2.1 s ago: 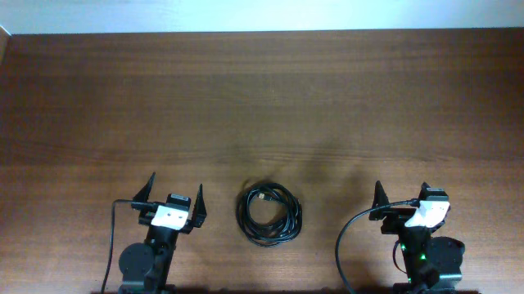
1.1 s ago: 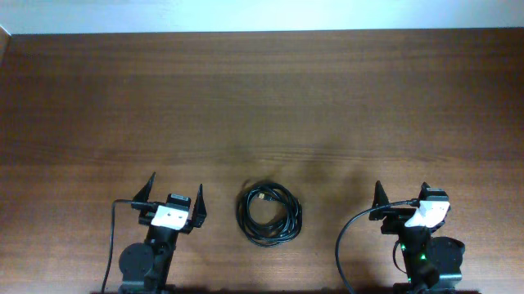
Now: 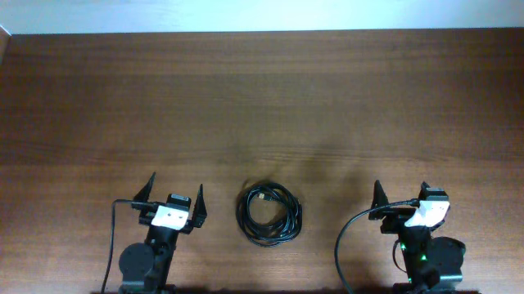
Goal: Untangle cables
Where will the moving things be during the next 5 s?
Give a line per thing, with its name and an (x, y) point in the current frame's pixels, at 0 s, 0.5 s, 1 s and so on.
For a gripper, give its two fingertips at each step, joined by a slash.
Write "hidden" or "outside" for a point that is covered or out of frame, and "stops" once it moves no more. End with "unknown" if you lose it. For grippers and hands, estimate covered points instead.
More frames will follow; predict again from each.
short black cable: (269, 213) (269, 213) (269, 213) (269, 213) (269, 213) (270, 213) (277, 205) (296, 175) (309, 171) (322, 166) (320, 165)
medium black cable: (269, 215) (269, 215) (269, 215) (269, 215) (269, 215) (271, 215) (280, 206) (301, 174) (314, 169) (327, 163) (330, 166)
long black cable: (269, 214) (269, 214) (269, 214) (269, 214) (269, 214) (270, 214) (279, 206) (299, 174) (313, 169) (327, 163) (332, 165)
robot's left gripper: (156, 174)/(200, 185) (153, 165)/(202, 181) (189, 157)/(228, 183) (227, 145)/(257, 169) (222, 163)/(244, 177) (269, 189)/(273, 199) (272, 171)/(273, 172) (281, 148)/(281, 149) (275, 149)/(278, 157) (272, 120)/(287, 155) (289, 121)/(303, 163)
robot's right gripper: (378, 182)/(420, 182) (374, 191)/(418, 171) (355, 193)/(391, 166) (349, 201)/(382, 179) (352, 213)/(388, 193) (351, 217)/(387, 196) (368, 197)/(368, 197) (317, 195)/(336, 175) (337, 161)/(337, 161) (354, 164)/(355, 164) (354, 165)/(354, 165)

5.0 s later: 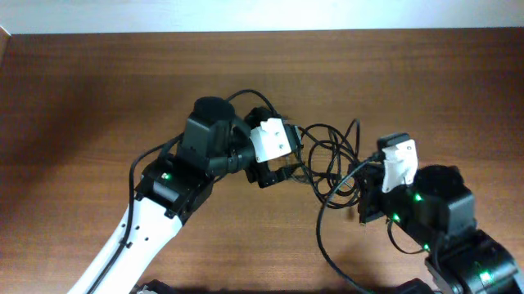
short black cable: (320, 165) (293, 173) (268, 164) (285, 167) (292, 182) (274, 191) (273, 190) (272, 190) (271, 186) (272, 181) (288, 181)
medium black cable: (330, 166) (311, 167) (287, 153) (309, 151) (331, 165) (323, 186) (321, 203) (318, 220) (318, 223) (318, 218) (327, 218)
long black cable: (332, 165) (314, 165) (289, 150) (313, 149) (345, 163) (358, 180) (340, 183) (322, 186) (315, 174) (315, 152) (341, 127)
robot's left gripper: (289, 121)/(303, 163) (305, 139)/(305, 139) (276, 117)/(276, 117) (278, 125)/(279, 127) (258, 126)/(274, 154) (301, 146)/(310, 175) (305, 139)/(316, 177) (215, 101)/(241, 125) (193, 100)/(223, 120) (193, 103)/(223, 123) (258, 129)/(277, 162)
robot's right gripper: (354, 165)/(354, 165) (330, 173)/(340, 168) (332, 178)/(367, 164) (322, 154)/(322, 154) (382, 153)/(382, 153) (425, 159)/(425, 159) (444, 166)/(513, 171) (322, 150)/(362, 139) (339, 165)/(361, 163) (329, 134)/(329, 134) (387, 54)/(387, 54)

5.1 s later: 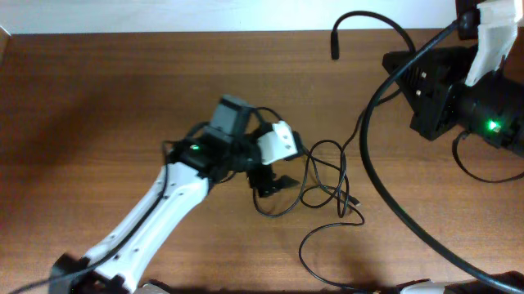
short black cable: (292, 181) (291, 182) (286, 172) (189, 144) (148, 129) (190, 135) (198, 133) stops
medium black cable: (330, 218) (331, 220) (329, 220) (330, 208) (331, 200) stops
long black cable: (348, 123) (341, 131) (354, 128) (399, 211) (429, 239) (436, 183) (431, 167) (431, 163) (428, 162) (423, 161) (425, 148)
robot's left gripper: (288, 143)/(298, 182) (320, 121)/(325, 158) (312, 138)/(312, 138) (103, 92)/(103, 92) (122, 87)/(122, 87) (170, 95)/(170, 95) stops
robot's right gripper: (385, 59)/(385, 59) (366, 89)/(366, 89) (393, 84)/(393, 84) outside outside outside (471, 97)/(515, 123) (438, 159)/(480, 171) (463, 169)/(498, 181) (463, 174)/(485, 184) (454, 164)/(454, 164)

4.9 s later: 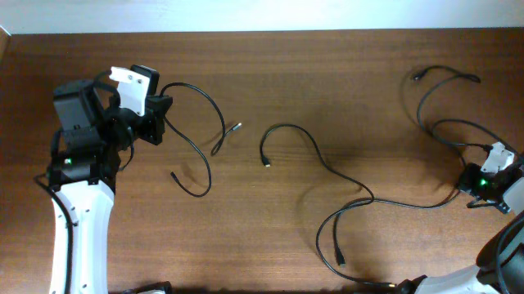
short black cable: (198, 136) (198, 137) (198, 137) (199, 139) (202, 140) (225, 149) (225, 149) (234, 145) (249, 142) (348, 129) (385, 128)
medium black cable: (330, 201) (330, 200) (330, 200) (330, 200) (330, 200) (330, 200) (318, 192) (339, 154) (372, 90) (465, 95) (463, 114)
long black cable: (420, 160) (450, 138) (497, 160) (496, 162) (498, 167) stops
robot's left gripper: (171, 98)/(171, 98) (171, 99)/(171, 99) (171, 99)/(171, 99) (171, 101)/(171, 101) (165, 98)/(178, 103) (151, 98)/(177, 107) (151, 99)/(177, 108) (151, 99)/(177, 108) (151, 100)/(177, 108) (152, 100)/(177, 108) (156, 100)/(180, 109)
robot's right gripper: (462, 176)/(462, 176) outside outside outside (442, 126)/(479, 145) (362, 171)/(395, 191) (344, 194)/(344, 194) (337, 194)/(347, 204) (384, 90)/(384, 90) outside (464, 93)/(497, 119)

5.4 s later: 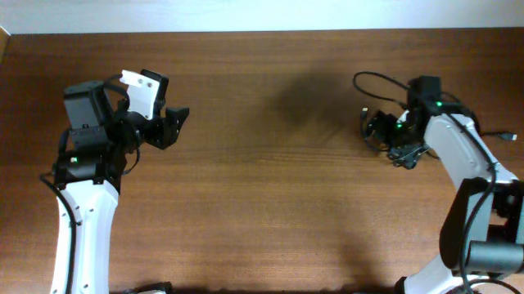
short black cable: (418, 127) (414, 134) (411, 139) (407, 123) (411, 121) (412, 121) (411, 122) (410, 124) (409, 126) (445, 132) (482, 139)
medium black cable: (460, 131) (455, 129) (453, 128) (486, 149) (504, 176) (514, 182) (515, 179) (514, 177) (513, 176) (511, 176) (509, 176)
long black cable: (499, 169) (499, 169) (499, 170) (499, 169) (499, 168) (509, 159) (514, 152) (510, 151) (506, 149) (504, 156) (503, 163)
robot's right gripper: (362, 133)/(390, 156) (382, 144)/(407, 166) (384, 159)/(385, 159) outside outside (399, 135)/(436, 132) (392, 144)/(412, 166) (380, 150)/(394, 166) (397, 165)/(397, 165) outside outside

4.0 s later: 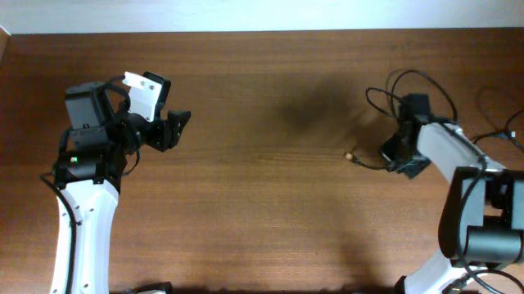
short black cable: (409, 126) (445, 132) (482, 139) (499, 142) stops
long black cable: (506, 149) (504, 156) (503, 163) stops
robot's left gripper: (167, 102)/(190, 113) (168, 103)/(189, 113) (167, 103)/(189, 113) (140, 104)/(173, 120) (112, 166)/(164, 182) (121, 167)/(173, 186) (120, 167)/(173, 187) (118, 166)/(173, 186) (118, 167)/(173, 187) (116, 166)/(175, 187) (118, 165)/(179, 187)
robot's right gripper: (397, 165)/(397, 165) outside outside (451, 93)/(500, 103) outside/(491, 281) outside (372, 246)/(428, 218) (372, 189)/(416, 177) (377, 190)/(418, 188) (373, 190)/(412, 187) (362, 194)/(401, 186)

